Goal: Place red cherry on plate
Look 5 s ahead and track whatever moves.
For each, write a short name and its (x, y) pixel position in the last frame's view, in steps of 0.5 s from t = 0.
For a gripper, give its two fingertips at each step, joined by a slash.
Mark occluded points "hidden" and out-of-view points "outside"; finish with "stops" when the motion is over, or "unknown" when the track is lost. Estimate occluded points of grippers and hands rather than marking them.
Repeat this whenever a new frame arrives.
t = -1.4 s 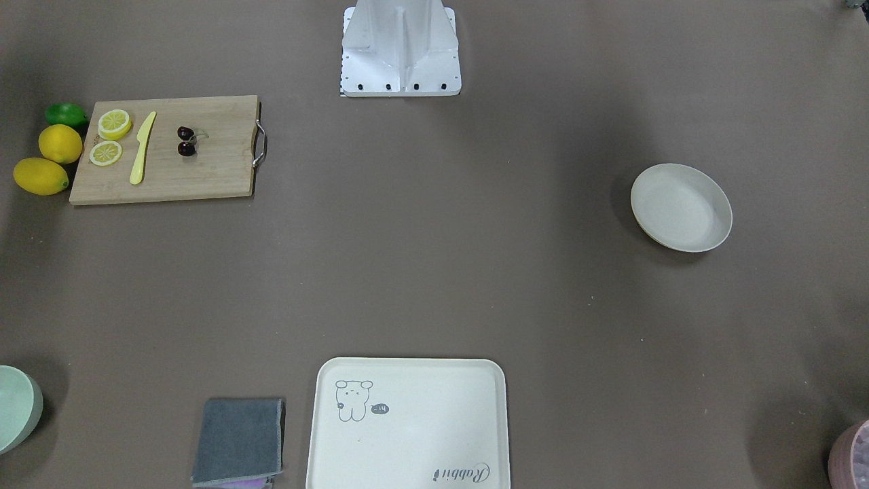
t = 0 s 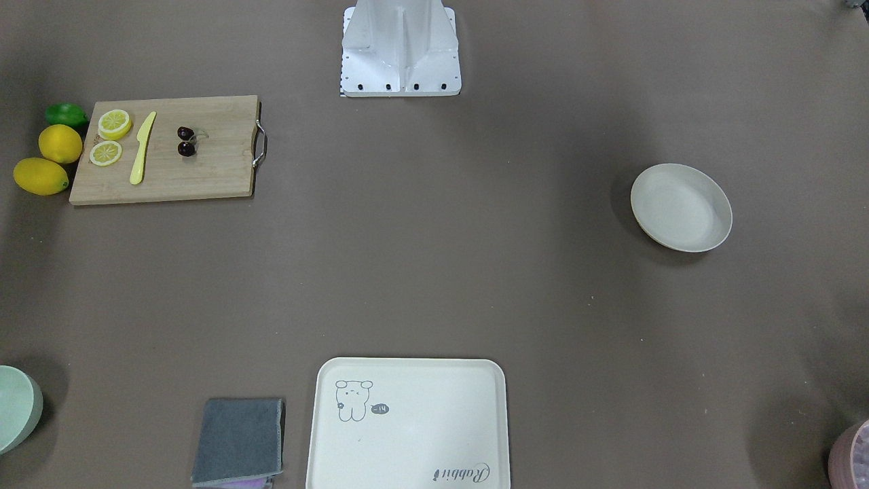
round cream plate: (682, 208) (682, 208) (682, 208) (682, 208) (682, 208) (682, 208) (677, 200) (670, 191) (628, 185) (547, 183) (466, 180)
robot's left gripper: outside outside/(854, 181) (864, 221)/(815, 205) (803, 249)/(760, 236) (766, 242)/(733, 230) (742, 234)/(719, 224) (733, 219)/(716, 210) (720, 212)/(718, 211) (697, 195)/(696, 193) (633, 183)/(632, 182) (515, 190)/(513, 190)

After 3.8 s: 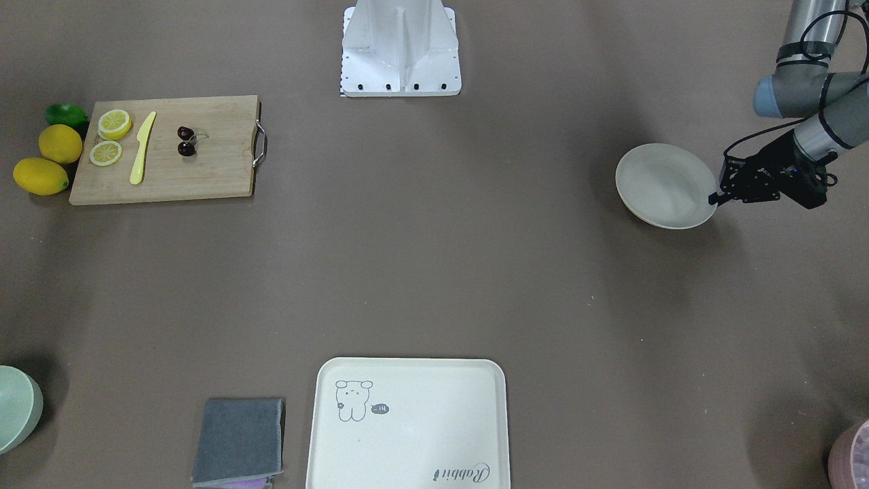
round cream plate: (667, 186) (586, 184) (504, 181) (430, 179) (414, 181) (397, 182) stops
robot's left gripper: (711, 205)/(709, 204) (673, 185)/(672, 184) (572, 190)/(571, 189) (476, 188)/(474, 187) (447, 188)/(446, 187) (444, 188)/(442, 187) (448, 188)/(436, 184) (519, 175)/(472, 165) (714, 167)/(651, 156) outside/(861, 146) outside
robot's right gripper: outside outside outside outside outside outside outside (13, 173)/outside (118, 156)/(69, 154) (179, 152)/(132, 148) (191, 147)/(144, 142)

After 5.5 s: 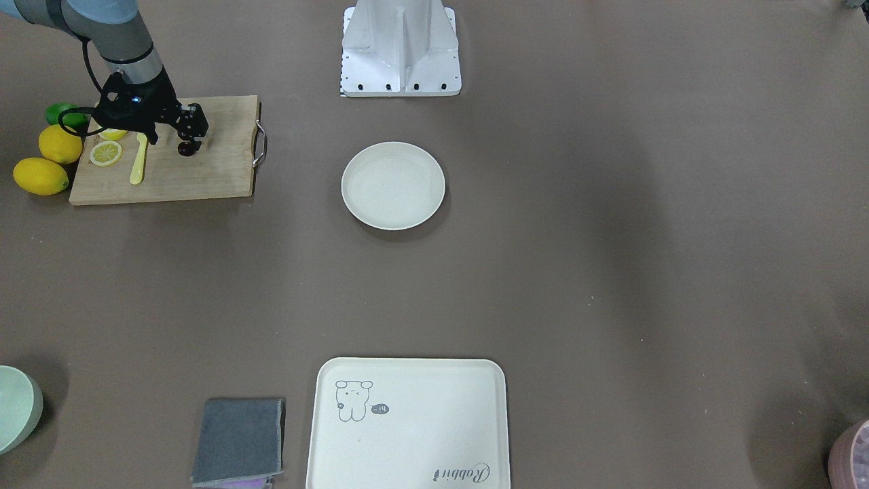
pair of dark red cherries: (187, 141) (187, 141) (187, 141) (201, 142) (234, 145) (268, 148) (319, 162) (383, 186) (392, 184) stops
robot's right gripper: (195, 149)/(153, 144) (197, 152)/(163, 148) (198, 155)/(168, 151) (190, 155)/(177, 153) (201, 154)/(188, 152) (255, 159)/(242, 157) (323, 175)/(310, 172) (383, 199)/(371, 196) (396, 194)/(384, 191) (404, 198)/(368, 188) (334, 202)/(284, 195)

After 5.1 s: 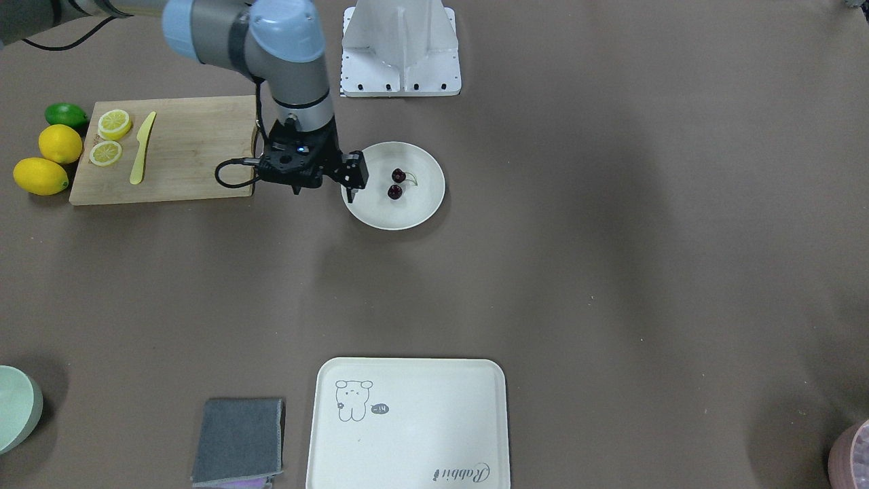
robot's right gripper: (315, 204)/(264, 198) (92, 215)/(23, 216) outside outside outside outside outside outside outside stops

